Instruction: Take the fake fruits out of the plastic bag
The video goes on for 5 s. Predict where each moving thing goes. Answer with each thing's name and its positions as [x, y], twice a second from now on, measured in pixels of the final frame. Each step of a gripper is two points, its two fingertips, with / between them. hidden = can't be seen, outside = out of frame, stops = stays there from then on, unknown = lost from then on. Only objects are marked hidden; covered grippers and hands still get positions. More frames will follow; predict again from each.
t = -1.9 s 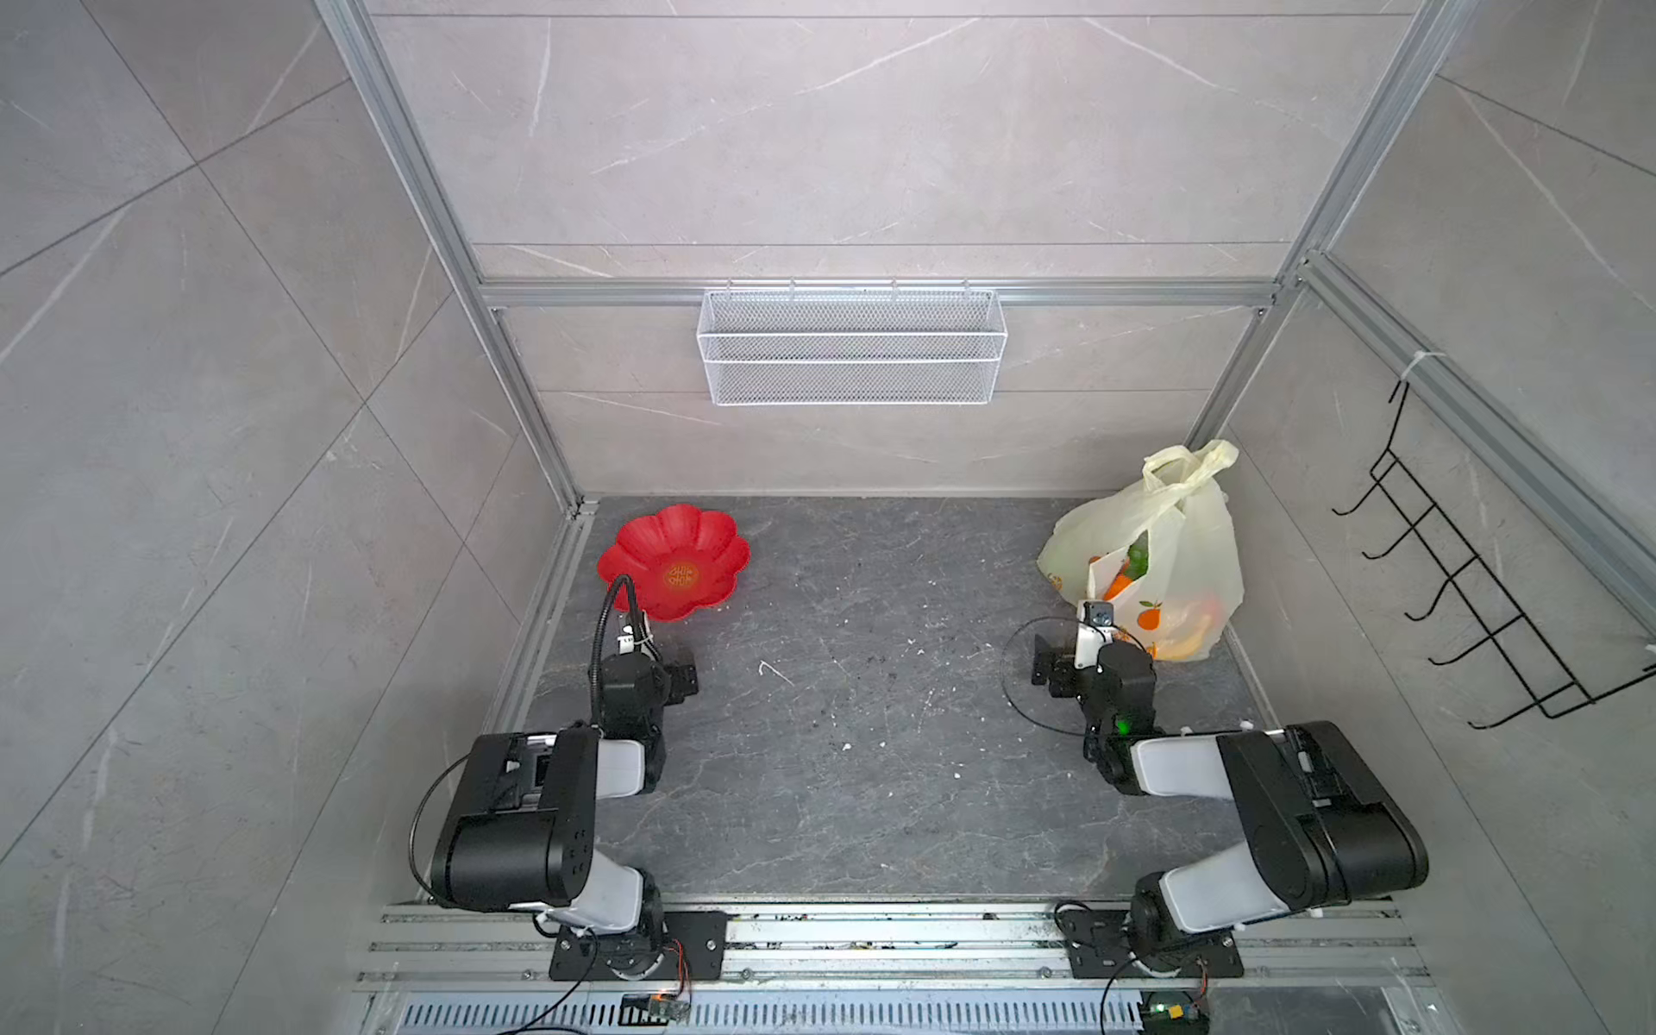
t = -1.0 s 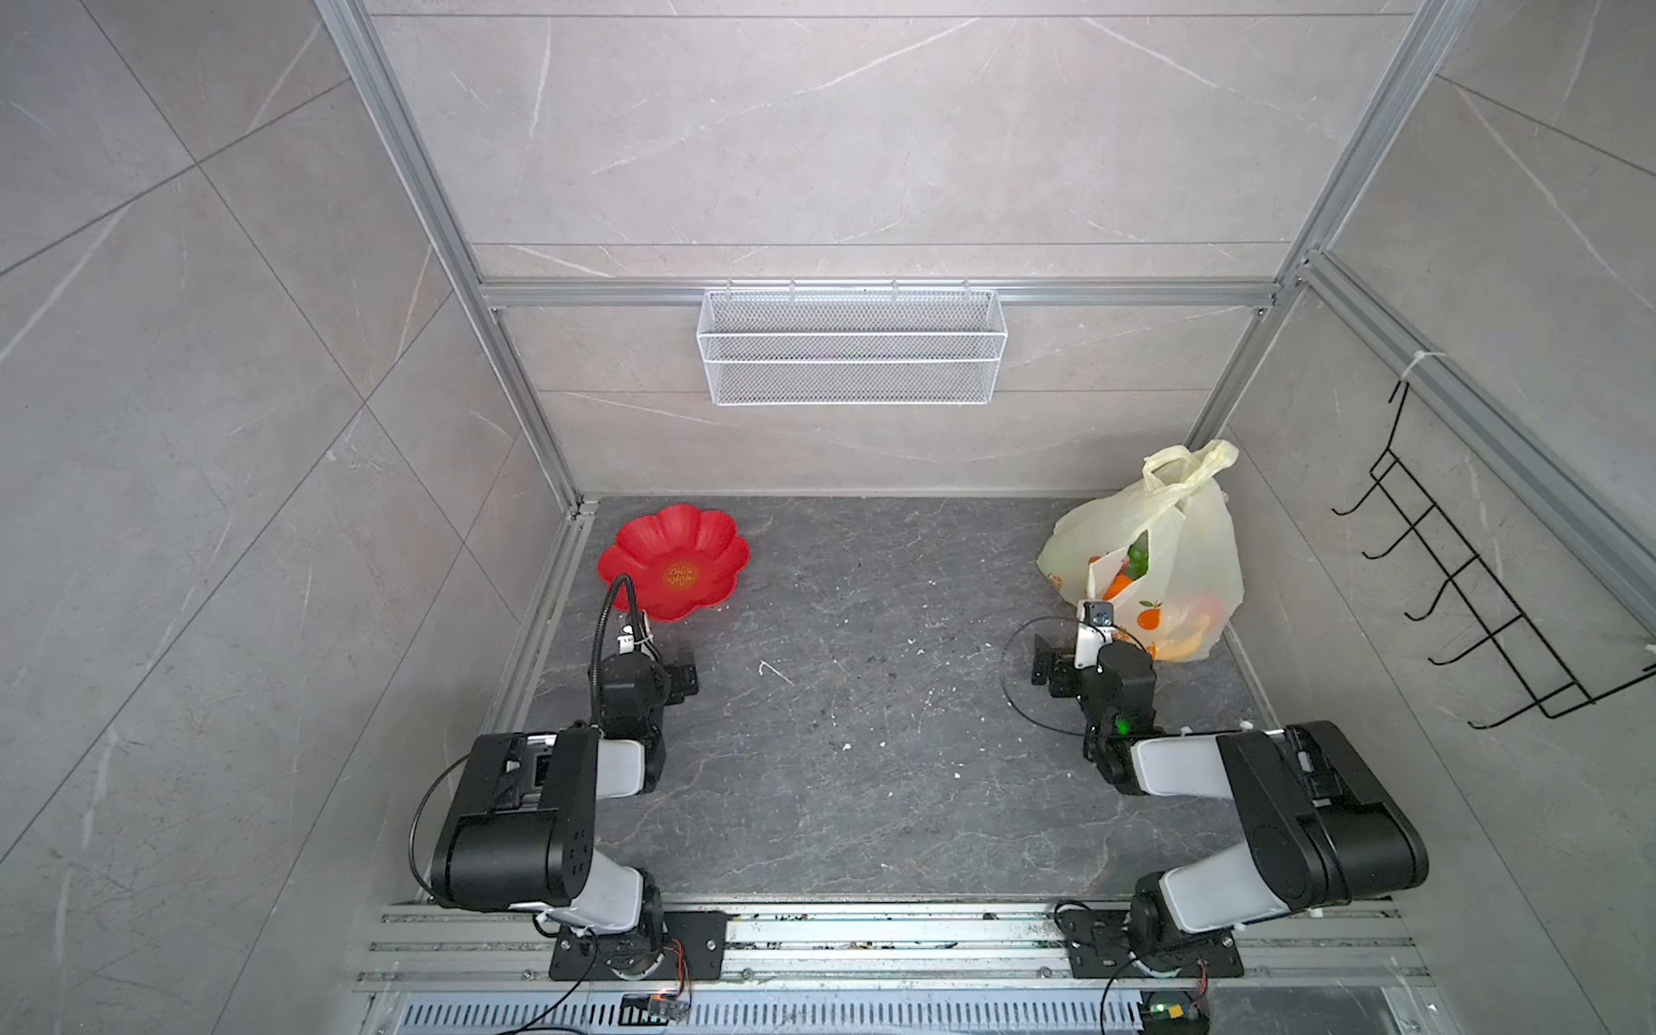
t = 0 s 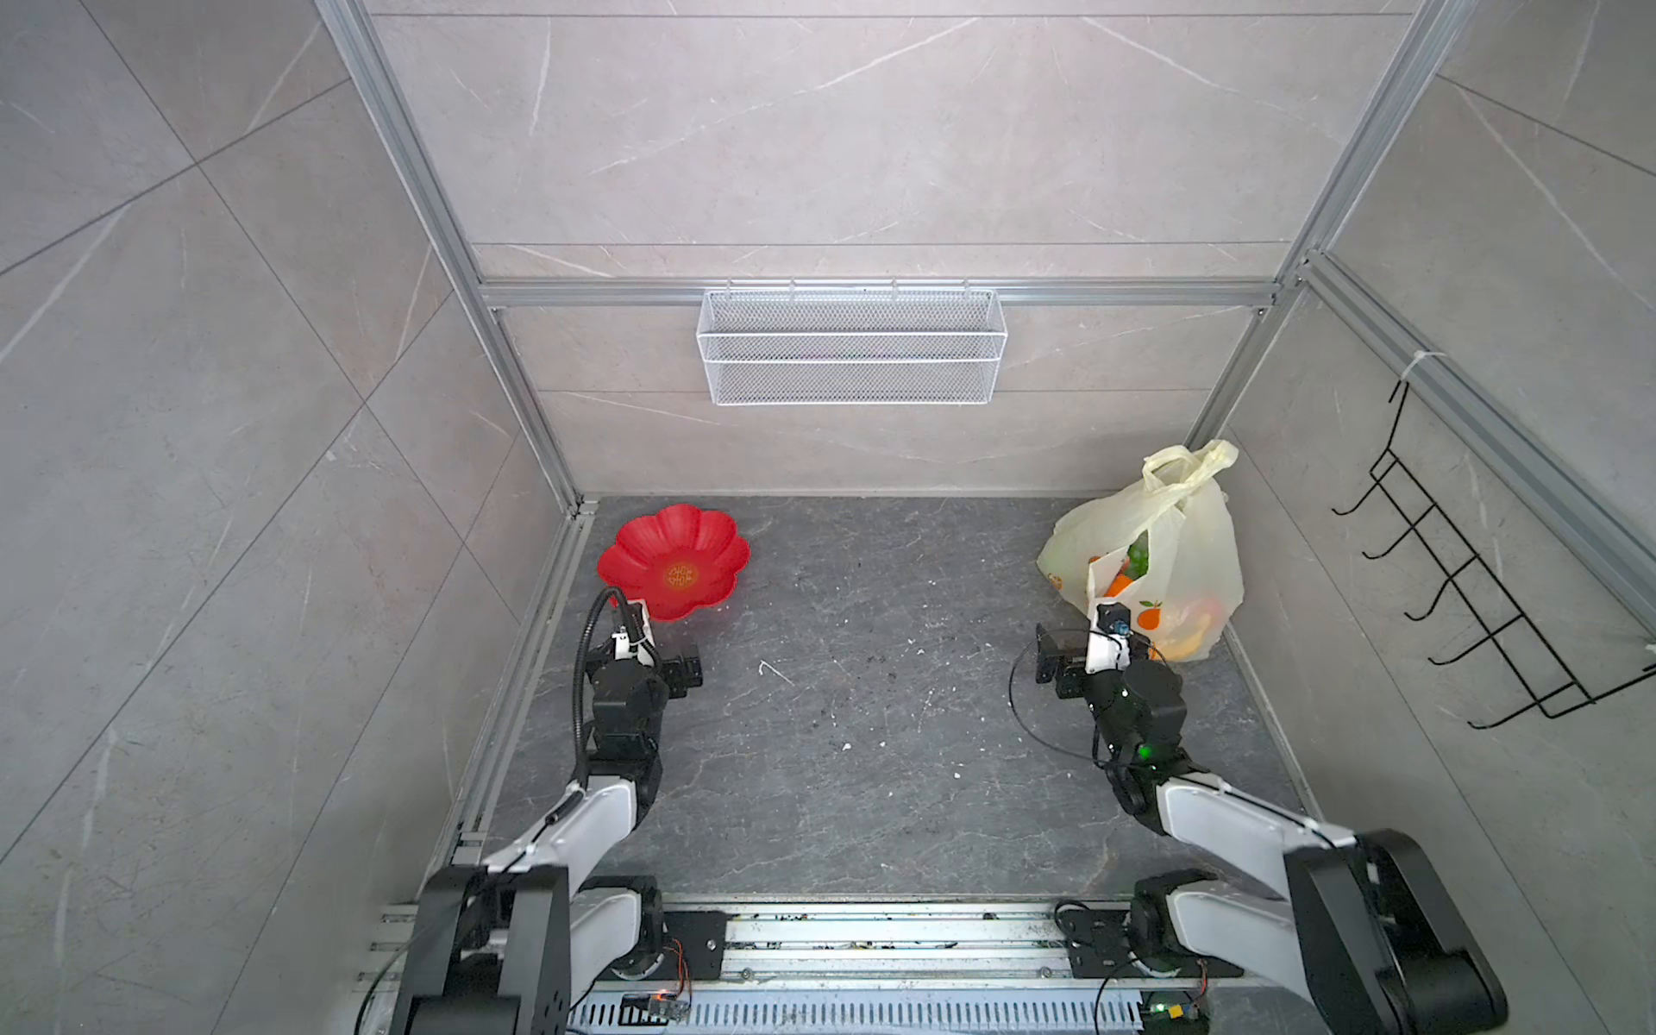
pale yellow plastic bag: [1151, 561] [1151, 561] [1151, 561] [1151, 561] [1151, 561] [1141, 566] [1090, 588] [966, 673] [923, 696] stops
robot's left gripper: [617, 635]/[684, 627] [589, 686]/[639, 638] [636, 716]/[688, 679] [642, 711]/[693, 676] [643, 713]/[694, 678] [643, 716]/[694, 681] [642, 719]/[693, 683] [638, 727]/[688, 685] [697, 683]/[749, 655] [857, 629]/[924, 669] [867, 592]/[921, 622]
robot's right gripper: [1039, 627]/[1105, 619] [1108, 535]/[1177, 556] [1108, 527]/[1181, 556] [1126, 522]/[1197, 552] [1111, 552]/[1174, 578] [1127, 572]/[1128, 572] [1025, 583]/[1026, 583] [851, 689]/[852, 688] [908, 730]/[956, 706] [963, 735]/[1013, 718] [965, 737]/[1017, 720]

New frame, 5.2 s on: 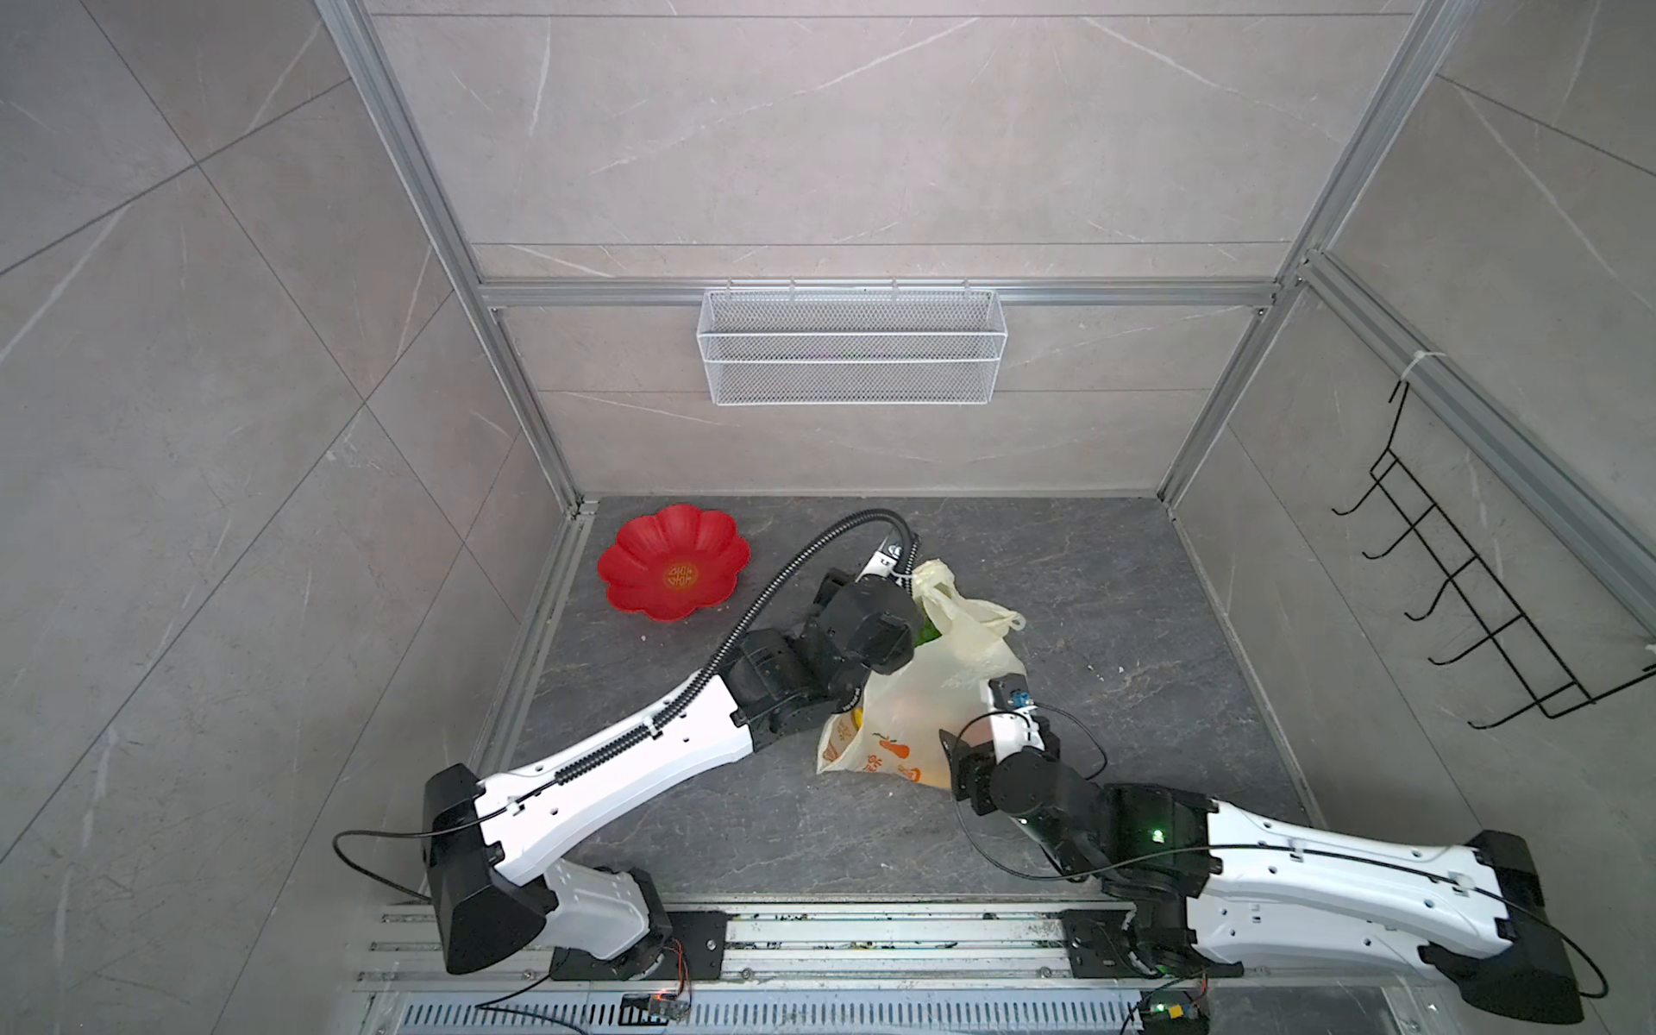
pale yellow plastic bag: [921, 686] [921, 678] [915, 677] [910, 676] [873, 648] [856, 632] [860, 639] [860, 642] [835, 659] [806, 679] [808, 699]
red fake strawberry: hidden hidden hidden [916, 673] hidden hidden hidden hidden hidden hidden [856, 687]
robot's left gripper: [859, 575]/[909, 598] [847, 572]/[899, 591] [830, 576]/[880, 587] [762, 585]/[781, 579] [629, 589]/[635, 583] [659, 633]/[687, 612] [748, 630]/[797, 608] [785, 568]/[811, 555] [705, 593]/[705, 593] [705, 708]/[706, 707] [707, 754]/[724, 733]
robot's right gripper: [941, 733]/[994, 713] [857, 706]/[922, 683] [890, 673]/[909, 670] [963, 674]/[965, 674] [866, 567]/[868, 566] [887, 645]/[889, 645] [882, 690]/[883, 690] [890, 692]/[891, 692] [905, 602]/[906, 602] [886, 636]/[887, 636] [923, 708]/[924, 708]

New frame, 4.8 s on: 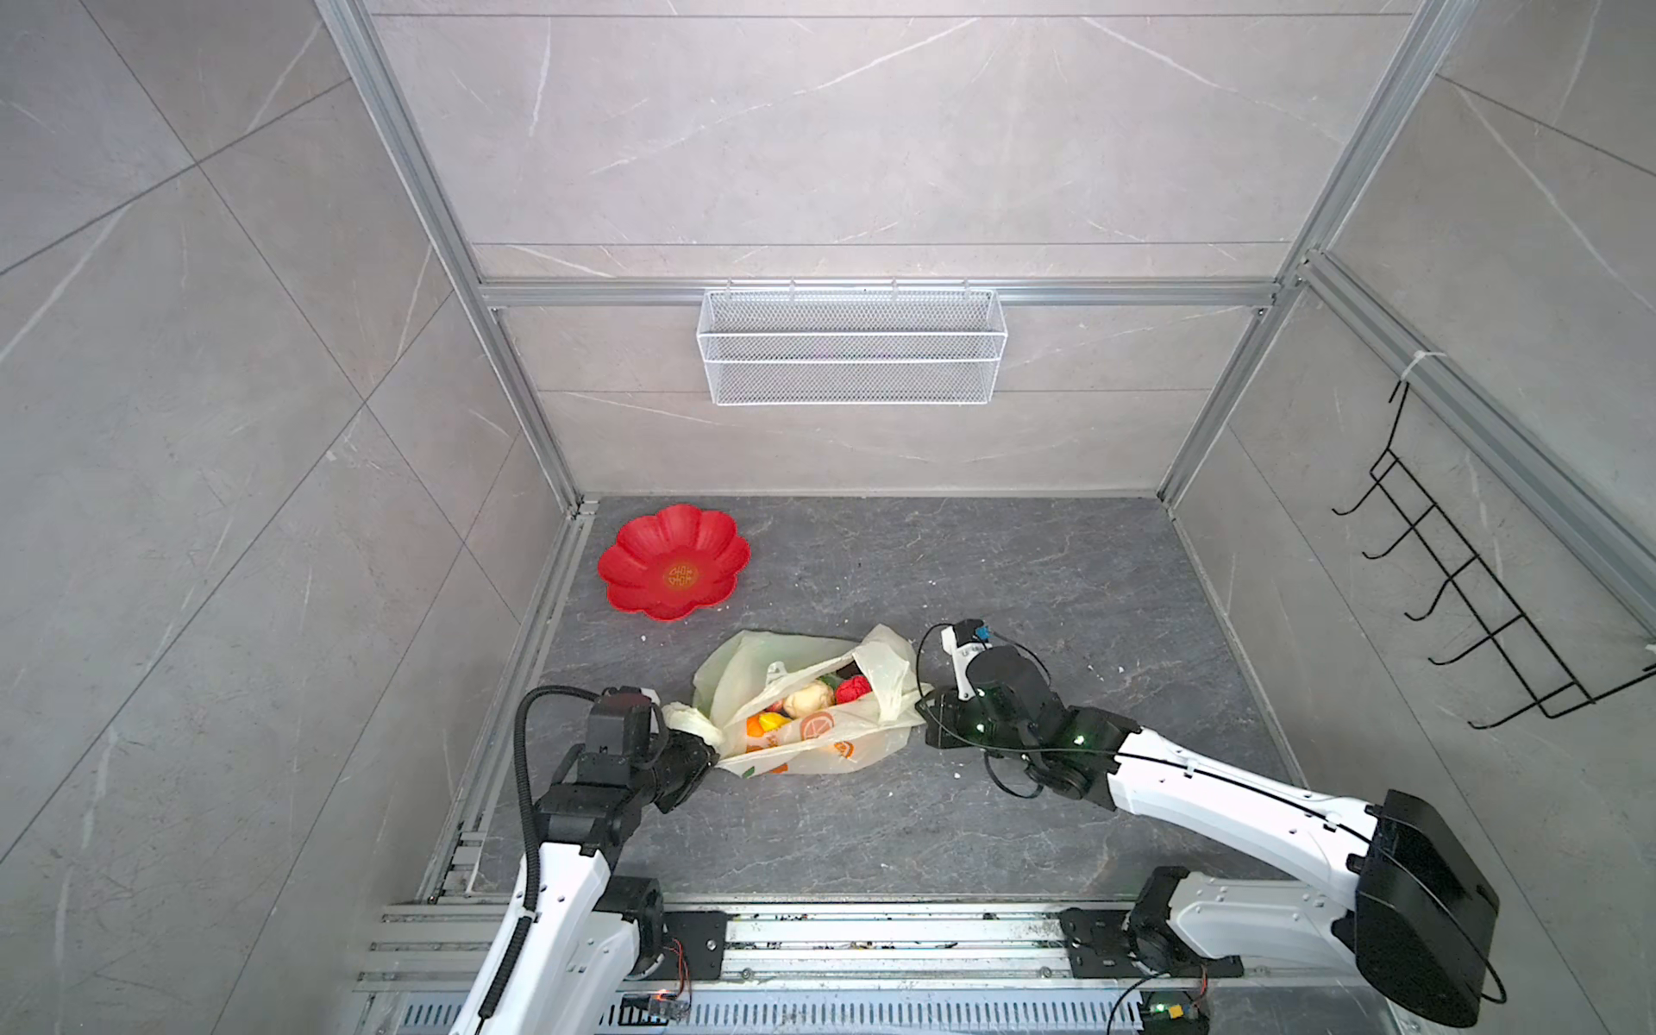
pale yellow plastic bag: [802, 701] [820, 693] [823, 689] [826, 683] [829, 681] [831, 681] [831, 681] [833, 678] [807, 660] [789, 675] [810, 675]
fake orange: [766, 724] hidden [788, 724] [792, 722] [794, 720] [798, 719] hidden hidden hidden [794, 730] [802, 732]
red fake strawberry: [851, 688] [867, 683] [862, 675] [865, 675] [868, 675] [869, 675] [869, 673] [869, 669] [838, 655] [794, 631] [802, 631]
beige round fake fruit: [807, 699] [820, 691] [821, 691] [823, 691] [823, 691] [823, 691] [823, 689] [823, 686] [815, 688] [787, 665] hidden
robot's left gripper: [720, 744]/[725, 737] [707, 735]/[733, 710] [750, 731]/[803, 725] [702, 665]/[769, 664] [830, 612]/[880, 629] [816, 646]/[850, 658] [787, 621]/[840, 642] [805, 618]/[817, 624] [734, 571]/[734, 571] [774, 651]/[774, 651] [802, 653]/[802, 653]
robot's right gripper: [916, 701]/[918, 701] [965, 685]/[966, 686] [941, 653]/[942, 653] [958, 646]/[960, 647] [963, 645]/[964, 645] [970, 642]/[971, 642] [971, 648]/[972, 648] [970, 655]/[971, 655] [934, 594]/[935, 594] [876, 605]/[909, 606] [937, 645]/[977, 645]

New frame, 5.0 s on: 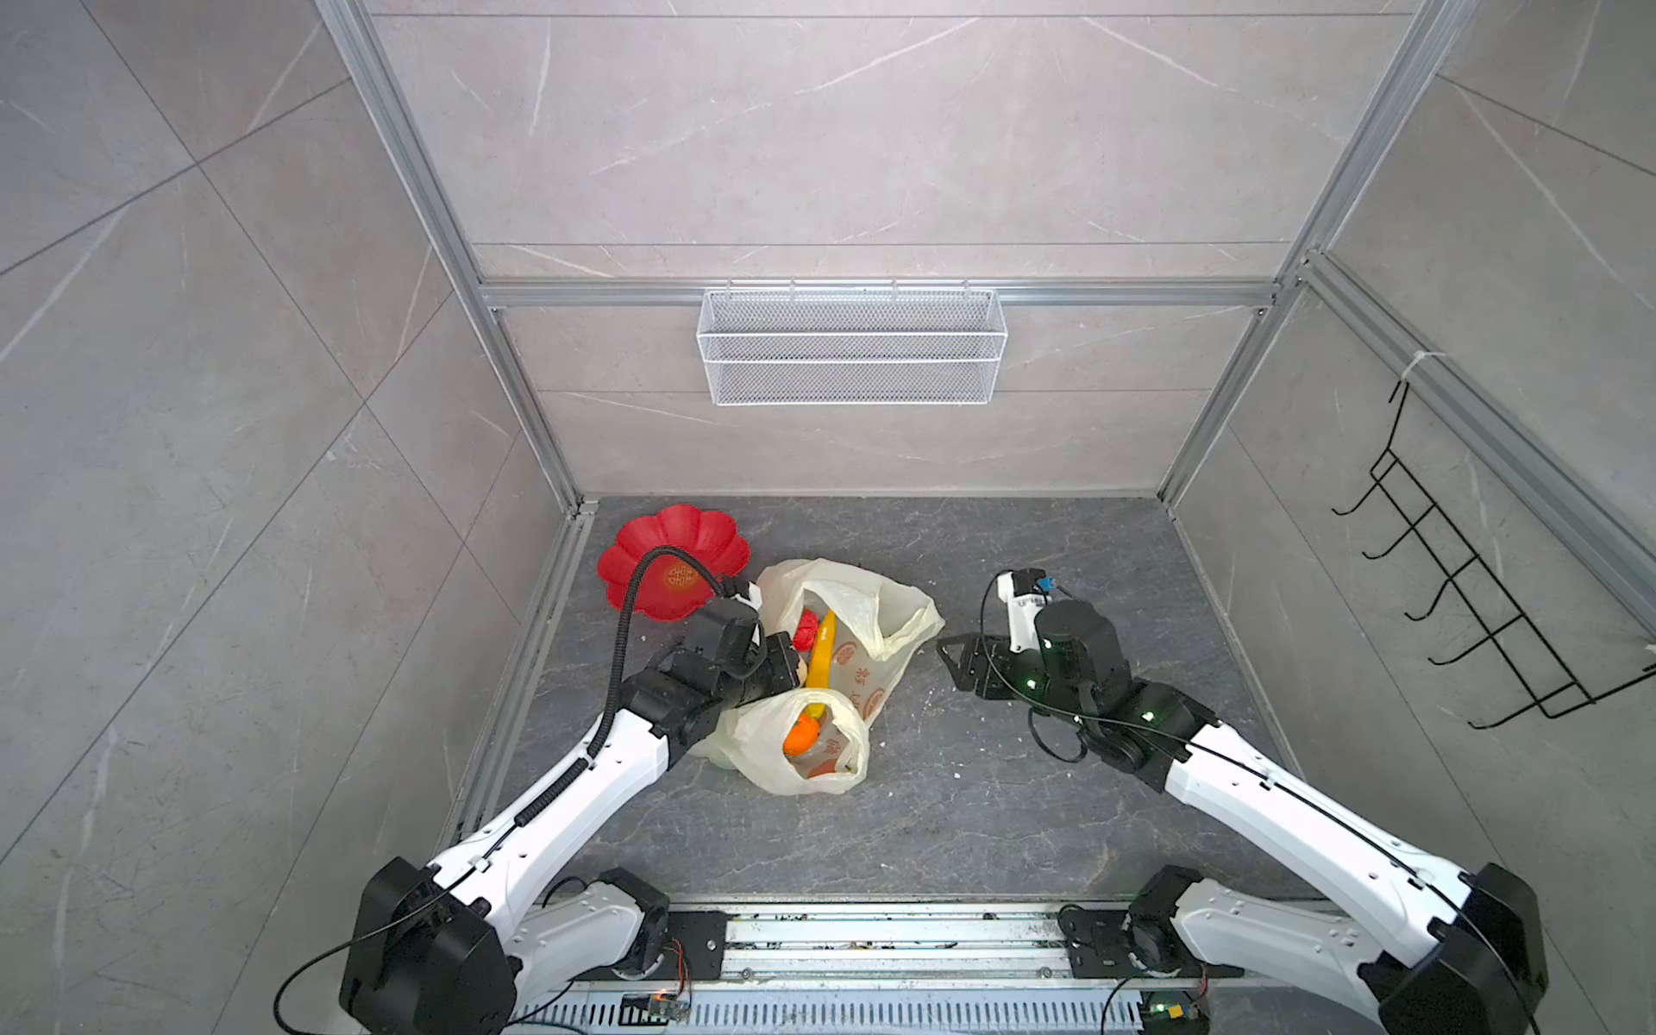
pale yellow plastic bag: [810, 675] [810, 679] [798, 680] [801, 690] [799, 697] [791, 701] [742, 714] [730, 713] [716, 718] stops
yellow fake banana: [820, 662] [820, 664] [818, 679] [820, 684] [820, 686] hidden hidden [769, 688] hidden hidden hidden
red fake strawberry: [802, 631] [802, 629] [794, 629] hidden hidden hidden hidden [712, 670] [712, 683] hidden hidden
beige round fake fruit: hidden hidden [786, 670] [785, 668] [784, 669] hidden hidden [732, 709] [734, 709] [732, 709] hidden
robot's left gripper: [802, 653]/[802, 653] [802, 654]/[802, 654] [776, 643]/[776, 643] [751, 656]/[751, 656] [731, 673]/[731, 673] [712, 679]/[712, 679] [615, 711]/[615, 711] [650, 708]/[650, 708] [663, 731]/[663, 731] stops
robot's right gripper: [937, 645]/[977, 645] [842, 706]/[871, 696] [825, 797]/[844, 781] [881, 750]/[902, 741] [856, 733]/[890, 711] [912, 658]/[957, 646] [837, 570]/[877, 574] [753, 564]/[787, 569] [724, 584]/[755, 588] [710, 593]/[729, 597] [719, 601]/[720, 601]

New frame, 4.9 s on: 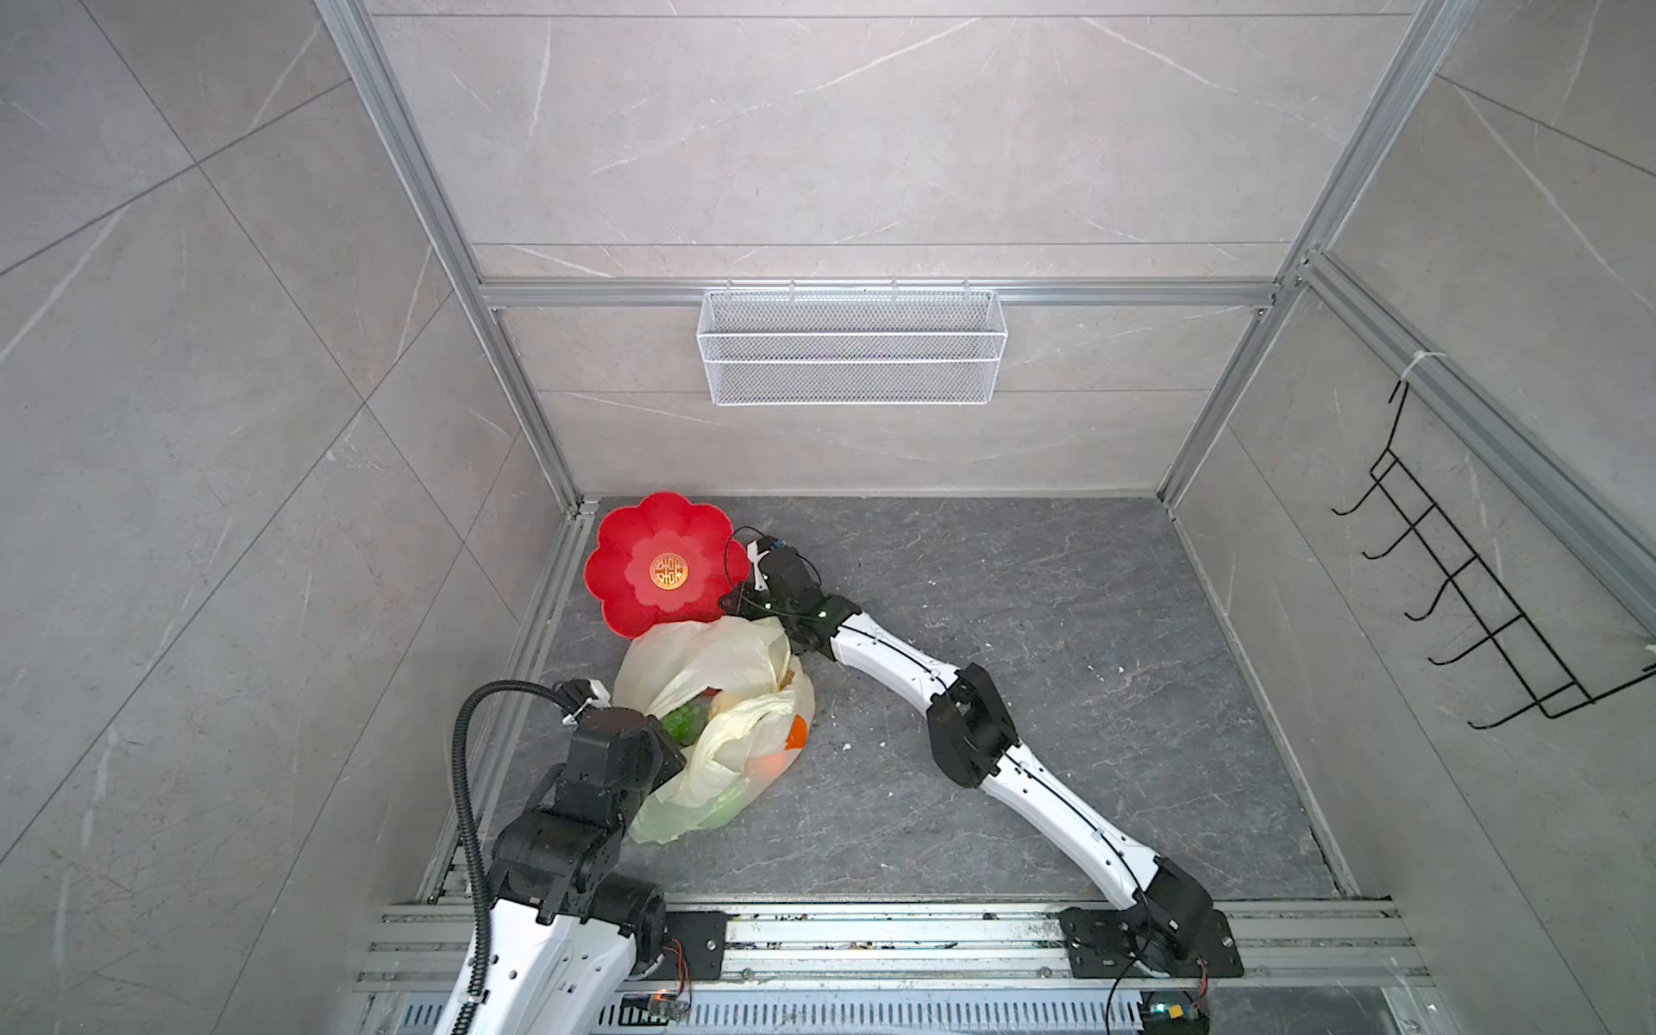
pale yellow plastic bag: [714, 724] [719, 722] [732, 705] [752, 695] [774, 687] [771, 691] [766, 693] [758, 693] stops
red flower-shaped bowl: [665, 567] [706, 569] [852, 595] [915, 645] [957, 700] [965, 714] stops
red fake strawberry: hidden [701, 688] [708, 673] hidden hidden hidden [745, 652] stops
robot's left gripper: [658, 735]/[658, 735] [658, 737]/[658, 737] [682, 709]/[682, 709] [743, 670]/[743, 670] [769, 635]/[769, 635] [757, 658]/[757, 658] [755, 666]/[755, 666] [746, 672]/[746, 672] [727, 650]/[727, 650] [726, 662]/[726, 662] [742, 691]/[742, 691]
robot's right gripper: [718, 601]/[720, 601] [754, 603]/[756, 603] [905, 628]/[907, 629] [989, 717]/[992, 718] [1016, 764]/[1018, 765] [1031, 751]/[1075, 770] [934, 679]/[977, 678] [818, 742]/[851, 719] [821, 783]/[848, 764] [843, 772]/[869, 757] [829, 699]/[865, 685]

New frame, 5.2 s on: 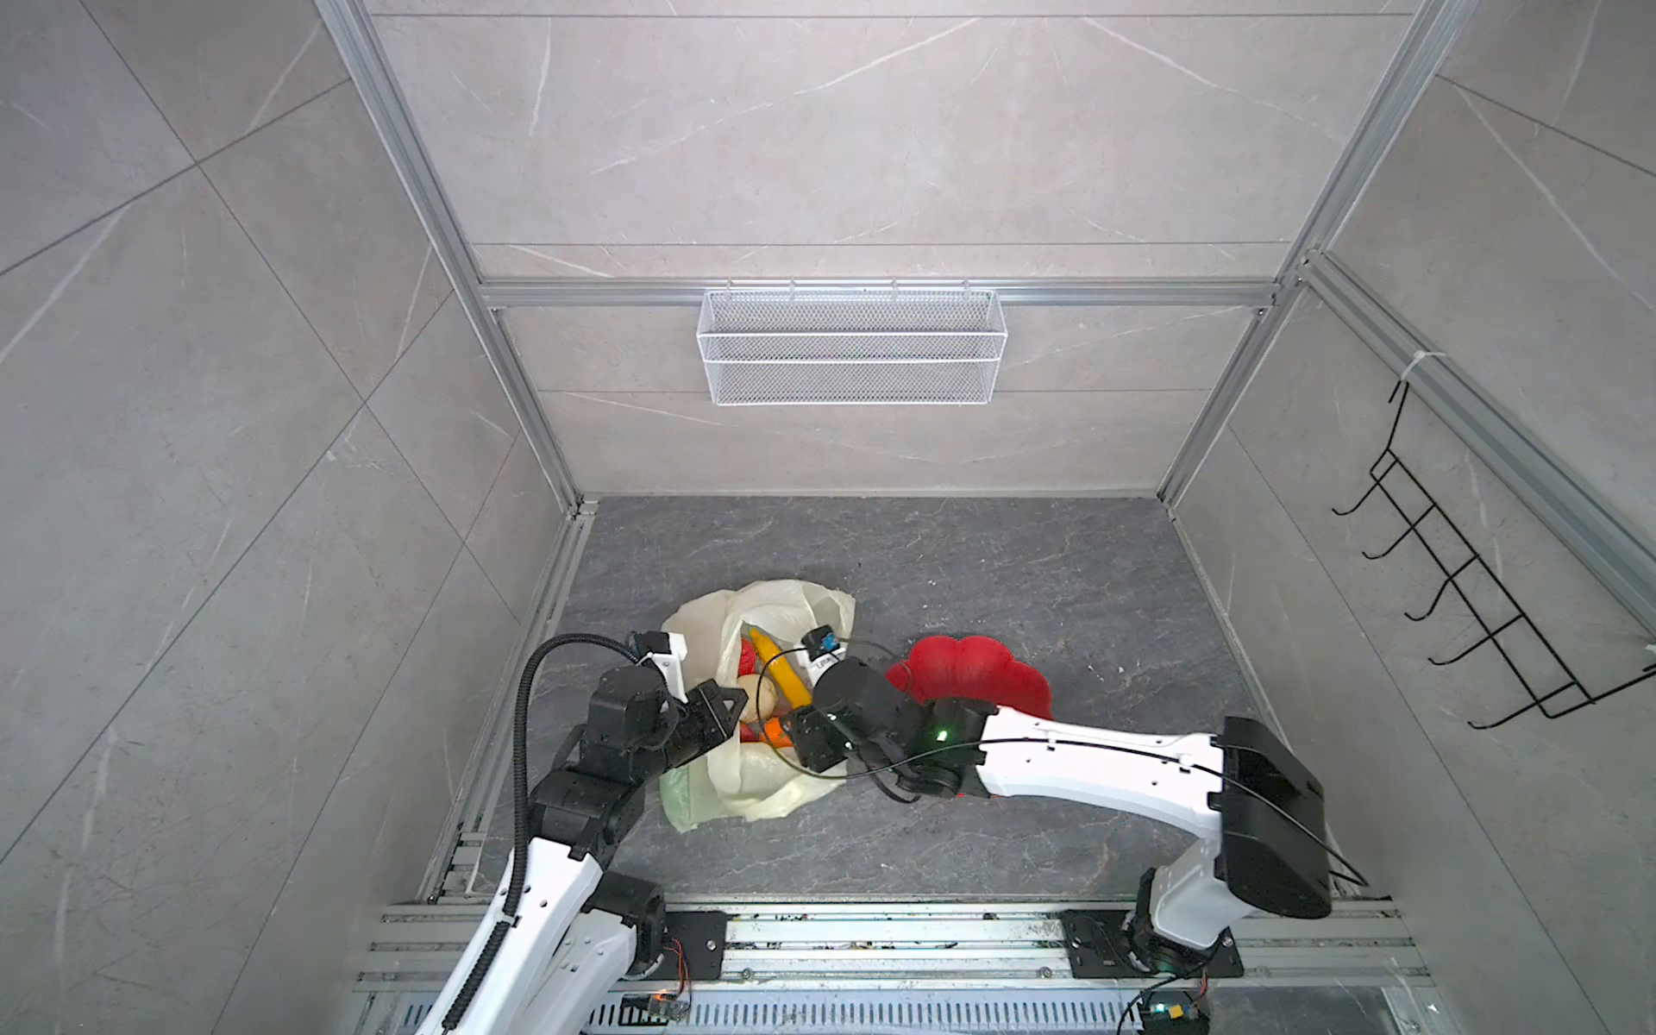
fake orange: [781, 735] [781, 736] [780, 738] [770, 740] [771, 743] hidden [771, 740] [823, 727] [926, 690] [944, 689] [944, 691]
robot's left gripper: [746, 694]/[746, 694] [733, 708]/[733, 708] [707, 733]/[707, 733] [732, 742]/[732, 742] [735, 766]/[735, 766] [737, 770]/[737, 770] [737, 769]/[737, 769] [737, 765]/[737, 765] [744, 751]/[744, 751] stops
robot's right gripper: [781, 722]/[815, 704] [773, 771]/[804, 752] [800, 787]/[831, 770] [773, 734]/[807, 716] [766, 742]/[804, 723] [758, 745]/[801, 725] [769, 736]/[804, 719] [799, 730]/[834, 715] [916, 682]/[948, 682] stops

